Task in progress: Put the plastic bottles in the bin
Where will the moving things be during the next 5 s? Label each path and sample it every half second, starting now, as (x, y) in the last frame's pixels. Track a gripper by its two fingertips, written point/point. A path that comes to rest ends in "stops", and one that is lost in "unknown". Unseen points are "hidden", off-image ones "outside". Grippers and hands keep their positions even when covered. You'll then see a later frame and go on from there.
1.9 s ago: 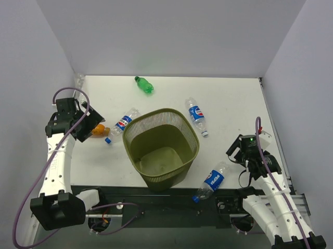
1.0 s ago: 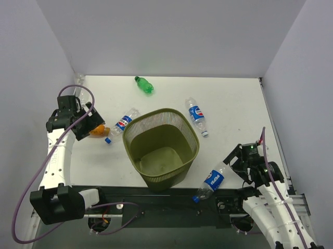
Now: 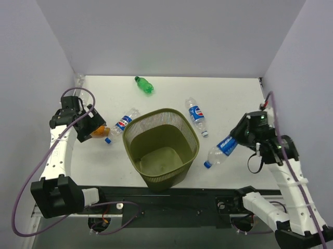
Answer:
Pepsi bottle with blue cap: (225, 147) (241, 99) (181, 117) (166, 155) (165, 158) stops
orange bottle: (98, 131) (98, 131) (98, 131) (98, 131) (97, 131) (104, 120) (121, 90) (147, 114) (150, 152) (149, 158) (149, 158)
Pepsi bottle with white cap: (197, 116) (197, 116) (197, 116) (197, 116) (197, 116) (197, 116) (197, 116) (197, 116) (197, 116) (205, 117) (221, 98)
robot's left gripper: (91, 136)/(105, 125) (91, 139)/(105, 126) (90, 139)/(103, 127) (87, 136)/(99, 123) (91, 137)/(100, 123) (88, 128)/(96, 118) (108, 76)/(123, 73) (143, 114)/(157, 117) (138, 116)/(158, 119) (97, 106)/(114, 98) (84, 122)/(99, 110)
robot's right gripper: (233, 133)/(242, 138) (250, 82)/(259, 87) (181, 99)/(192, 99) (178, 107)/(200, 104) (201, 113)/(223, 112) (211, 112)/(233, 113) (229, 110)/(246, 120) (211, 115)/(227, 122) (192, 114)/(208, 117) (199, 120)/(204, 121) (222, 95)/(228, 97)

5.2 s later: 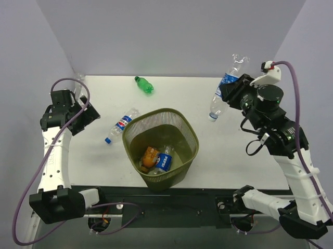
Pepsi bottle with white cap: (227, 87) (166, 120) (143, 157) stops
Pepsi bottle with blue cap: (122, 125) (122, 125) (122, 125) (122, 125) (111, 108) (111, 83) (150, 120) (165, 153) stops
robot's left gripper: (84, 128)/(99, 116) (98, 128)/(114, 122) (113, 122)/(129, 122) (116, 121)/(128, 125) (104, 106)/(111, 106) (109, 79)/(117, 81) (148, 108)/(158, 114) (103, 83)/(121, 81) (74, 108)/(89, 99) (68, 92)/(83, 86) (81, 100)/(89, 96)
robot's right gripper: (221, 86)/(227, 88) (159, 116)/(175, 111) (187, 107)/(209, 103) (200, 108)/(223, 107) (207, 104)/(229, 104) (213, 104)/(234, 106) (211, 104)/(232, 107) (210, 105)/(232, 107) (208, 108)/(229, 110) (202, 111)/(222, 112) (201, 112)/(222, 113)

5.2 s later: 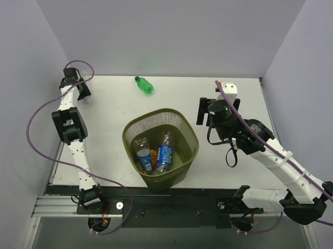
clear unlabelled bottle: (86, 86) (97, 60) (124, 64) (164, 124) (159, 152) (156, 153) stops
green bottle: (145, 85) (145, 85) (145, 85) (145, 85) (145, 85) (145, 85) (145, 85) (145, 85) (144, 86) (128, 75) (130, 87)
robot's left gripper: (84, 98)/(89, 96) (91, 78)/(98, 76) (120, 92)/(127, 96) (142, 125)/(151, 135) (120, 111)/(137, 118) (113, 95)/(123, 85) (137, 84)/(143, 73) (142, 92)/(149, 81) (141, 89)/(145, 82) (128, 89)/(135, 82) (112, 67)/(124, 68)
robot's right gripper: (201, 112)/(222, 113) (200, 112)/(220, 113) (207, 106)/(227, 109) (207, 106)/(227, 110) (206, 106)/(225, 110) (204, 104)/(224, 107) (200, 104)/(220, 106) (197, 105)/(218, 106) (195, 105)/(216, 106) (194, 107)/(214, 107) (209, 105)/(230, 108)

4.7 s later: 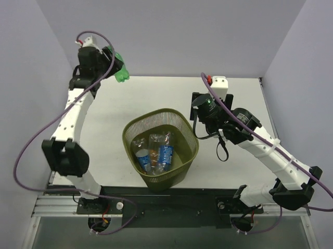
orange bottle: (151, 160) (151, 160) (151, 160) (151, 160) (151, 160) (187, 135) (213, 129) stops
Pepsi bottle with white cap: (143, 156) (143, 156) (143, 156) (143, 156) (143, 156) (178, 130) (207, 120) (210, 119) stops
Pepsi bottle with blue cap: (165, 153) (165, 153) (165, 153) (165, 153) (165, 153) (200, 134) (225, 133) stops
clear unlabelled bottle: (156, 153) (156, 153) (156, 153) (157, 153) (156, 153) (189, 129) (217, 123) stops
green bottle: (119, 65) (137, 99) (154, 136) (179, 158) (180, 157) (209, 141) (232, 141) stops
olive green mesh bin: (161, 148) (161, 148) (161, 148) (161, 148) (161, 148) (192, 129) (223, 126) (225, 126) stops
clear bottle with white cap: hidden hidden hidden hidden hidden (158, 120) (158, 120) (158, 119) (158, 117) (165, 101) (203, 58)
robot's left gripper: (113, 68)/(122, 63) (133, 98)/(143, 102) (151, 127)/(161, 133) (130, 116)/(148, 121) (108, 117)/(128, 118) (106, 119)/(126, 117) (114, 118)/(133, 117) (141, 112)/(155, 118) (151, 116)/(160, 123) (158, 95)/(165, 98) (199, 62)/(204, 68)
robot's right gripper: (197, 109)/(218, 110) (219, 106)/(240, 110) (222, 112)/(242, 117) (211, 113)/(232, 116) (186, 128)/(198, 124) (222, 118)/(225, 119) (244, 122)/(259, 127) (251, 115)/(273, 126) (263, 118)/(285, 130) (262, 115)/(285, 128) (269, 114)/(292, 128)

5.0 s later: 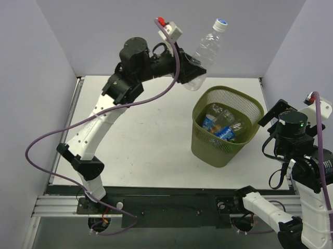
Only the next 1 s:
clear bottle with white cap: (205, 56) (220, 100) (225, 132)
robot's left gripper: (200, 63)/(205, 69) (213, 101)/(221, 109) (180, 85)/(194, 96)

